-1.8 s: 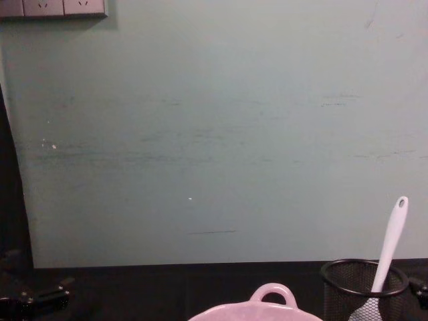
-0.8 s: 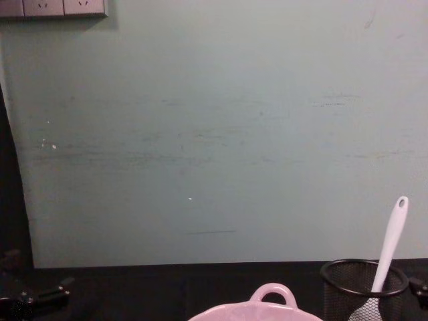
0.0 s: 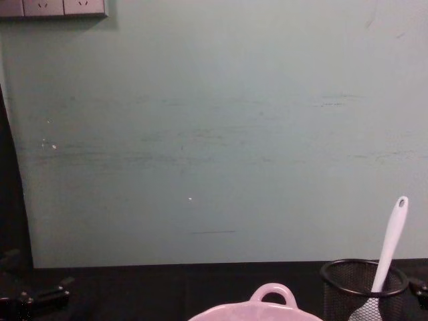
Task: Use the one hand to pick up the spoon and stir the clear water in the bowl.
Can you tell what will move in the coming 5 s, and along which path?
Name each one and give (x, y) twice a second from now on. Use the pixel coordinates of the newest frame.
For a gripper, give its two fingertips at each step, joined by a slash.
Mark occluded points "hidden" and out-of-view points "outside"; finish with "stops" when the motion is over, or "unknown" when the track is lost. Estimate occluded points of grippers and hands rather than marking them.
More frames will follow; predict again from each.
white spatula spoon: (381, 276) (381, 276) (381, 276) (381, 276) (381, 276) (381, 276) (381, 276) (381, 276) (381, 276) (381, 276) (380, 257)
robot's right gripper: (414, 284)/outside (414, 284)/outside (414, 284)/outside (414, 284)/outside (423, 285)/outside outside (387, 212)/(419, 235) (374, 196)/(394, 233) (378, 198)/(401, 228) (376, 202)/(396, 225) (380, 206)/(389, 217)

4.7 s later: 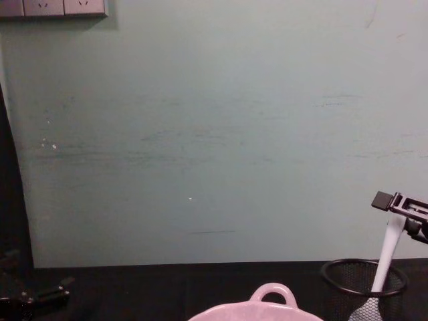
white spatula spoon: (381, 276) (379, 244) (376, 213) (374, 182) (372, 162) (370, 146) (327, 167) (248, 227) (228, 270) (224, 288) (253, 275)
robot's right gripper: (377, 199)/(392, 218) (384, 212)/(389, 217) (384, 196)/(388, 199) (367, 107)/(372, 108) (361, 71)/(365, 71) (361, 73)/(365, 73) (306, 85)/(311, 85) (233, 154)/(238, 153) (211, 205)/(217, 203) (192, 216)/(198, 214) (244, 201)/(249, 199)

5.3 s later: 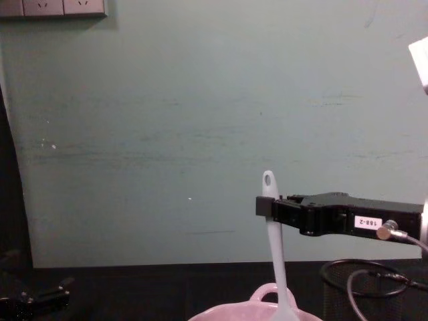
white spatula spoon: (280, 274) (233, 295) (228, 275) (265, 269) (235, 293) (216, 279) (263, 272) (238, 292) (203, 284) (232, 267) (238, 266)
robot's right gripper: (261, 205)/(265, 203) (206, 220)/(211, 218) (210, 206)/(215, 205) (260, 196)/(265, 195) (224, 215)/(229, 213) (188, 208)/(193, 206) (249, 200)/(253, 198) (219, 215)/(224, 213) (174, 214)/(180, 212) (208, 198)/(213, 197) (251, 206)/(256, 204)

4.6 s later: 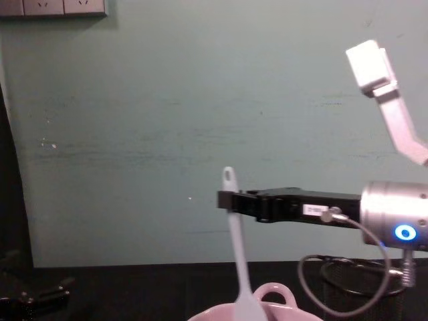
white spatula spoon: (241, 264) (237, 266) (233, 268) (229, 270) (262, 270) (218, 290) (218, 273) (221, 279) (221, 293) (213, 280) (264, 263)
robot's right gripper: (222, 198)/(226, 197) (247, 207)/(252, 205) (189, 215)/(195, 213) (214, 201)/(219, 199) (252, 199)/(257, 197) (193, 218)/(199, 215) (190, 204)/(196, 202) (252, 191)/(257, 190) (213, 215)/(219, 213) (187, 208)/(193, 207) (252, 194)/(257, 192)

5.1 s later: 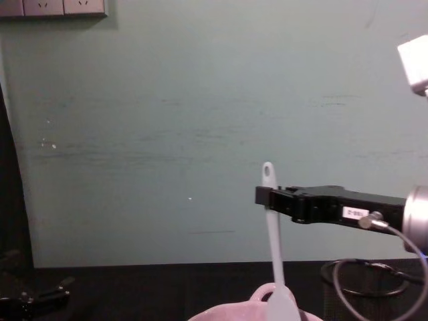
white spatula spoon: (277, 259) (235, 293) (215, 273) (253, 201) (306, 156) (344, 181) (358, 236) (369, 262) (385, 276) stops
robot's right gripper: (260, 194)/(265, 192) (216, 209)/(222, 207) (191, 209)/(197, 208) (224, 138)/(229, 137) (302, 70)/(307, 70) (340, 114)/(346, 113) (349, 169)/(355, 169) (366, 202)/(371, 204) (391, 205)/(406, 214) (403, 221)/outside outside

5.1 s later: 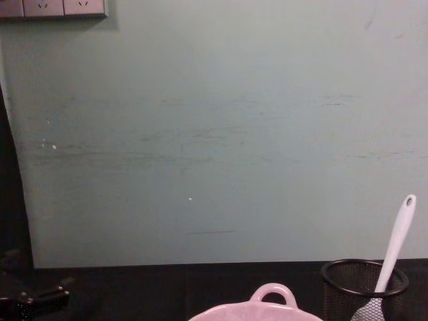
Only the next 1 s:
robot's right gripper: outside (417, 278)/outside (417, 283)/outside

